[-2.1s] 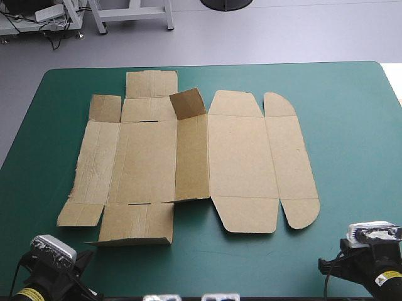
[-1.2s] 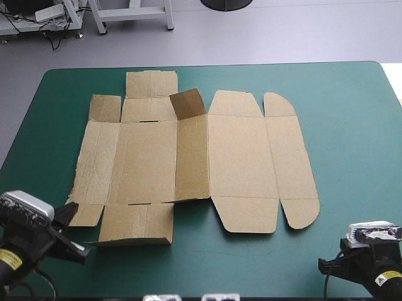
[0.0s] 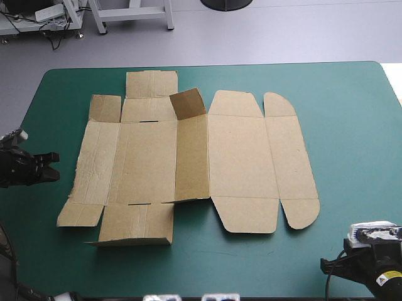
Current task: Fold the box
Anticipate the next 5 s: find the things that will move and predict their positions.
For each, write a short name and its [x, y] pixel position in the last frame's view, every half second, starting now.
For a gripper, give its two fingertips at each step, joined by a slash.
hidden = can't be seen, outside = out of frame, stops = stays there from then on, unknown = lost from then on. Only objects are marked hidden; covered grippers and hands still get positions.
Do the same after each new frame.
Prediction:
brown cardboard box: [188, 162] [189, 162] [189, 162] [188, 165] [185, 171] [217, 176] [217, 176] [206, 175] [196, 186] [196, 204] [196, 211]
left gripper: [58, 157]/[58, 176] [76, 164]/[73, 177] [95, 170]/[88, 177] [100, 175]/[93, 178] [95, 177]/[91, 178] [118, 149]/[114, 150] [148, 118]/[145, 120] [178, 86]/[176, 91] [174, 87]/[173, 92] [169, 115]/[167, 119] [165, 125]/[163, 130]
right gripper: [344, 240]/[347, 239] [344, 240]/[348, 239] [345, 241]/[349, 239] [345, 241]/[349, 240] [345, 241]/[349, 240] [345, 240]/[349, 239] [344, 240]/[348, 239] [342, 240]/[346, 238] [343, 231]/[347, 229] [349, 209]/[353, 206] [332, 166]/[334, 162]

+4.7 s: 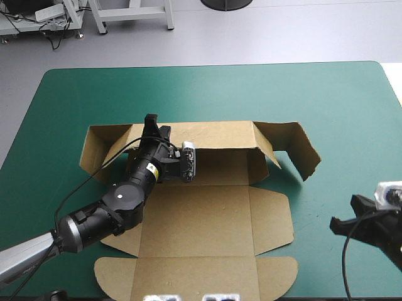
brown cardboard box: [197, 212] [196, 211] [195, 210] [193, 211] [191, 211] [190, 211] stops
right gripper: [352, 199]/[355, 196] [318, 142]/[319, 138] [292, 107]/[292, 103] [281, 128]/[281, 124] [270, 148]/[270, 144] [265, 162]/[265, 158] [265, 165]/[271, 157] [261, 168]/[270, 155] [246, 171]/[257, 156] [237, 176]/[248, 161] [237, 170]/[249, 157]

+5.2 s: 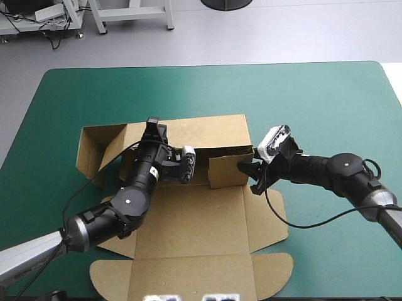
brown cardboard box: [187, 211] [191, 209] [199, 207] [206, 204] [213, 206] [219, 209] [220, 208] [219, 203] stops
left gripper: [163, 125]/[161, 129] [166, 126]/[165, 130] [186, 130]/[188, 137] [207, 133]/[212, 144] [169, 126]/[173, 134] [116, 115]/[117, 119] [91, 113]/[91, 116] [85, 117]/[85, 120] stops
right gripper: [237, 166]/[250, 154] [241, 150]/[252, 144] [245, 147]/[255, 142] [250, 144]/[258, 140] [255, 142]/[262, 139] [260, 140]/[267, 139] [258, 133]/[267, 132] [253, 122]/[264, 121] [264, 107]/[278, 109] [261, 110]/[275, 110] [258, 128]/[269, 125]

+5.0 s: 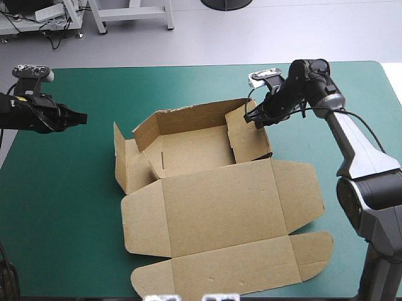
brown cardboard box: [219, 203] [223, 203] [227, 159] [223, 137] [225, 134] [228, 127] [232, 119] [235, 118] [239, 117] [233, 113] [220, 116]
left gripper: [86, 117]/[86, 120] [87, 117]/[87, 120] [71, 100]/[72, 109] [83, 92]/[84, 101] [98, 87]/[99, 93] [116, 81]/[116, 85] [133, 74]/[133, 78] [147, 70]/[147, 74] [155, 70]/[155, 74] [155, 71]/[156, 76] [147, 75]/[145, 78]
right gripper: [258, 127]/[269, 125] [254, 132]/[261, 129] [280, 87]/[288, 86] [296, 65]/[306, 65] [298, 63]/[308, 63] [294, 57]/[304, 57] [289, 52]/[299, 52] [288, 51]/[298, 51] [289, 50]/[299, 50] [286, 51]/[295, 51] [274, 55]/[283, 55]

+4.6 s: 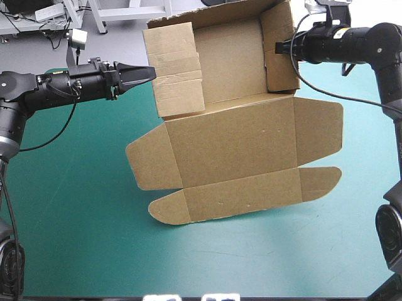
brown cardboard box: [231, 112] [217, 118] [203, 124] [190, 130] [193, 166] [194, 192] [196, 197] stops
left gripper: [155, 71]/[156, 76] [145, 75]/[142, 79] [135, 80]/[128, 82] [126, 85]/[114, 85] [136, 107]/[126, 108] [145, 130]/[138, 129] [153, 138]/[141, 134] [160, 138]/[138, 134] [146, 121]/[132, 120] [121, 132]/[104, 127] [103, 214]/[79, 205]
right gripper: [285, 51]/[295, 51] [271, 56]/[280, 56] [257, 62]/[266, 62] [243, 68]/[252, 68] [247, 93]/[255, 92] [246, 124]/[253, 123] [242, 128]/[253, 126] [242, 127]/[255, 124] [244, 123]/[256, 122] [248, 121]/[261, 120] [241, 129]/[255, 127]

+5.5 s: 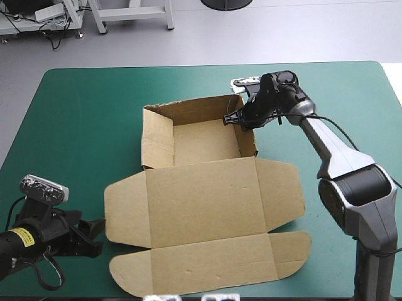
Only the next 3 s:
brown cardboard box: [205, 197] [286, 159] [320, 171] [319, 173] [321, 171] stops
left gripper: [105, 222]/[81, 213] [101, 220]/[77, 212] [101, 220]/[77, 212] [97, 219]/[79, 213] [86, 218]/[82, 215] [91, 245]/[87, 243] [94, 253]/[90, 251]
right gripper: [244, 130]/[251, 128] [336, 99]/[343, 98] [384, 125]/[392, 123] [375, 122]/[393, 120] [370, 115]/[387, 110] [355, 205]/[362, 204] [346, 232]/[351, 230]

